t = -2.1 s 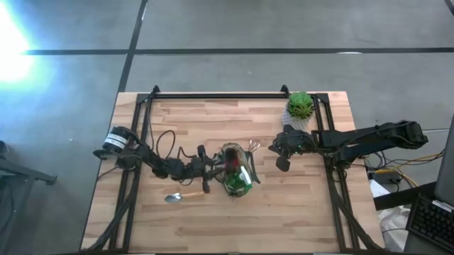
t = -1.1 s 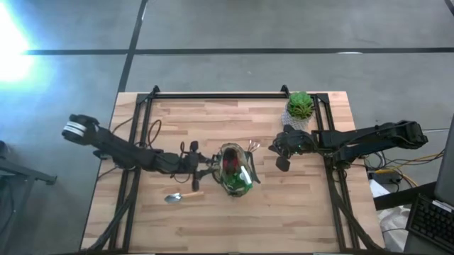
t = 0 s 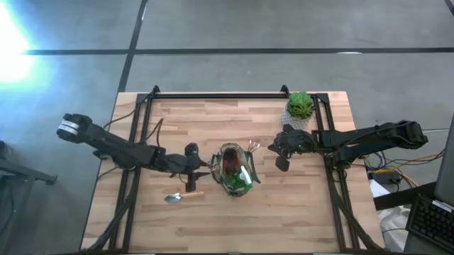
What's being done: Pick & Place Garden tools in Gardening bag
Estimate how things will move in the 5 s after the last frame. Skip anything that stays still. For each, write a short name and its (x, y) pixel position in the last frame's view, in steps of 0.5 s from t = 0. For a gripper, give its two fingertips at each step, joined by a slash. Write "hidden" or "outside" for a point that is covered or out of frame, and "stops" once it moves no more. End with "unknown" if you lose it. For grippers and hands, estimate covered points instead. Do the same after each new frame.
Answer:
small trowel with wooden handle: (183, 196) (183, 196) (183, 196) (183, 196) (183, 196) (183, 196) (183, 197) (180, 197) (182, 195) (195, 190) (205, 187)
robot's left gripper: (209, 166)/(210, 173) (193, 185)/(193, 191) (186, 188)/(186, 194) (192, 191)/(192, 196) (199, 189)/(199, 194) (200, 188)/(201, 194) (200, 190)/(201, 195) (198, 192)/(198, 195) (200, 191)/(200, 194) (215, 183)/(215, 187) (220, 181)/(220, 185)

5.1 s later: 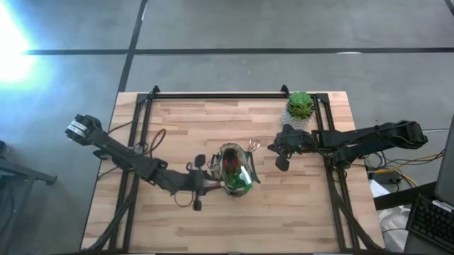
small trowel with wooden handle: (206, 186) (204, 183) (196, 174) (204, 173) (209, 173) (212, 175) (213, 176) (216, 177) (219, 178) (220, 177) (220, 173)
robot's left gripper: (223, 181)/(222, 185) (218, 178)/(218, 183) (206, 168)/(206, 172) (213, 166)/(213, 171) (217, 168)/(217, 172) (219, 171)/(219, 175) (220, 173)/(220, 177) (224, 174)/(224, 178) (228, 176)/(228, 180) (229, 173)/(229, 177) (229, 169)/(229, 172)

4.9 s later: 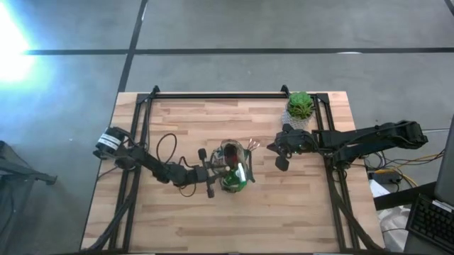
robot's left gripper: (228, 167)/(229, 170) (229, 169)/(229, 173) (227, 164)/(230, 176) (227, 163)/(229, 176) (218, 159)/(220, 173) (209, 156)/(210, 169) (197, 151)/(199, 162) (189, 152)/(190, 154) (185, 157)/(185, 157) stops
robot's right gripper: (267, 148)/(267, 147) (267, 148)/(267, 147) (267, 148)/(267, 147) (267, 148)/(267, 147) (267, 148)/(267, 147) (267, 148)/(267, 147) (267, 148)/(267, 147) (267, 148)/(267, 147) (265, 147)/(265, 146) (263, 148)/(263, 147) (279, 146)/(279, 146)

